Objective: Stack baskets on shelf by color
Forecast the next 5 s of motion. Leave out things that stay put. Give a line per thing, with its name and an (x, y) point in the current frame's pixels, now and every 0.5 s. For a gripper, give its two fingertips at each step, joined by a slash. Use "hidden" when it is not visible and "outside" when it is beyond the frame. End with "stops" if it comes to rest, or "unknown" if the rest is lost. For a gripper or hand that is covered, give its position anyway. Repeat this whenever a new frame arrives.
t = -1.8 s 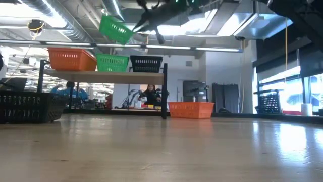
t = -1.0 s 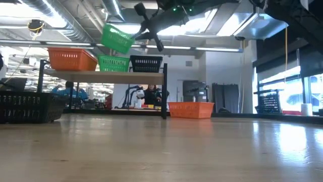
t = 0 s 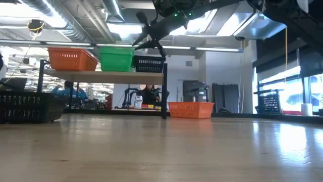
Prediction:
black plastic basket: (28, 107) (28, 107) (28, 107) (28, 107) (28, 107) (28, 107) (28, 107) (27, 104) (25, 100) (27, 98) (38, 83)
robot's left gripper: outside outside (79, 1)/(79, 1) (70, 20)/(71, 18) (58, 56)/(60, 54) (47, 86)/(46, 86) (50, 91)/(48, 92) (51, 104)/(49, 105) (60, 95)/(58, 95) (63, 103)/(61, 103) (78, 74)/(78, 74)
robot's right gripper: (132, 47)/(134, 50) (132, 25)/(133, 29) (167, 7)/(168, 11) (191, 16)/(191, 19) (192, 11)/(191, 15) (193, 9)/(191, 13) (192, 9)/(191, 13) (192, 9)/(191, 13) (192, 9)/(191, 13) (192, 9)/(190, 13) (192, 5)/(191, 9)

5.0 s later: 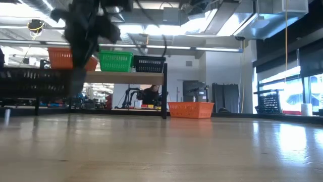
black plastic basket: (38, 83) (111, 31) (142, 25) (147, 36) (146, 46) (146, 51) (146, 60) stops
robot's left gripper: (78, 74)/(78, 74) (121, 25)/(121, 25) (140, 11)/(140, 11) (140, 32)/(140, 32) (137, 38)/(137, 38) (138, 42)/(138, 42) (138, 43)/(140, 41) (138, 27)/(139, 26) (133, 12)/(133, 10) (123, 1)/outside outside
robot's right gripper: (192, 5)/(191, 9) outside/(197, 0) (199, 2)/(197, 4) (199, 2)/(197, 4) (199, 2)/(197, 4) (199, 2)/(197, 4) (199, 2)/(197, 4) (201, 2)/(199, 5) (223, 2)/(222, 5) (297, 14)/(293, 20) outside

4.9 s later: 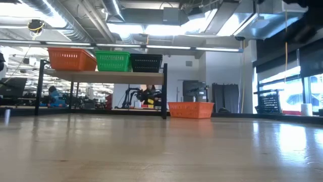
green plastic basket: hidden hidden hidden hidden (285, 10) (228, 5) (173, 5) (142, 13) (133, 16) (129, 18) (128, 17)
robot's right gripper: outside outside outside outside (306, 70)/(306, 70) (214, 16)/(214, 16) (172, 7)/(172, 7) (145, 7)/(145, 7) (136, 20)/(136, 20) (137, 14)/(137, 14) (137, 11)/(137, 11)

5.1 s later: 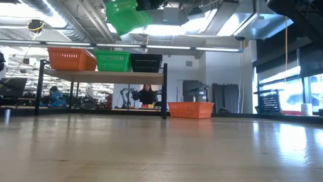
green plastic basket: (128, 16) (128, 16) (127, 16) (126, 15) (125, 16) (121, 20) (118, 25) (116, 30) (116, 40) (116, 47) (117, 50)
robot's left gripper: outside outside (123, 1)/(124, 2) (123, 3)/(123, 3) (124, 4)/(124, 4) (120, 8)/(120, 8) (116, 12)/(116, 12) (107, 24)/(107, 24) (111, 37)/(111, 37) (111, 45)/(113, 45) (110, 45)/(113, 45)
robot's right gripper: (137, 11)/(137, 11) (137, 11)/(137, 11) (136, 10)/(136, 10) (137, 10)/(137, 10) (135, 9)/(137, 9) (137, 6)/(140, 5) outside outside outside outside outside

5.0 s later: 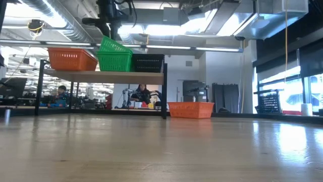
green plastic basket: (117, 50) (117, 50) (118, 50) (118, 50) (118, 50) (118, 50) (117, 56) stops
robot's left gripper: (110, 45)/(113, 45) (113, 39)/(115, 38) (110, 44)/(110, 44) (114, 41)/(114, 41) (115, 45)/(115, 45) (113, 42)/(113, 42) (112, 44)/(112, 44) (108, 33)/(108, 33) (98, 7)/(98, 7) (94, 1)/(94, 1) (94, 1)/(94, 1)
robot's right gripper: outside outside outside outside outside outside outside outside (192, 27)/(193, 28) (200, 58)/(198, 59) (199, 93)/(196, 93)

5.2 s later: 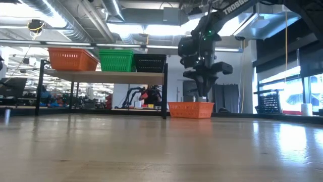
orange plastic basket: (191, 110) (191, 110) (190, 110) (193, 108) (206, 105) (193, 77) (151, 72) (136, 91) (137, 103) (137, 109) (137, 109)
robot's left gripper: (94, 1)/(94, 1) (94, 1)/(94, 1) (94, 1)/(94, 1) (94, 1)/(94, 1) (91, 3)/(91, 3) (90, 3)/(90, 3) (90, 2)/(90, 2) (89, 2)/(89, 2) (87, 3)/(87, 3) (83, 2)/(83, 2) outside
robot's right gripper: (202, 98)/(199, 98) (204, 103)/(201, 103) (205, 104)/(202, 104) (197, 114)/(195, 114) (206, 111)/(206, 111) (207, 83)/(207, 83) (130, 62)/(130, 62) (135, 91)/(135, 91) (129, 84)/(129, 86) (135, 29)/(135, 32) (173, 2)/(173, 3)

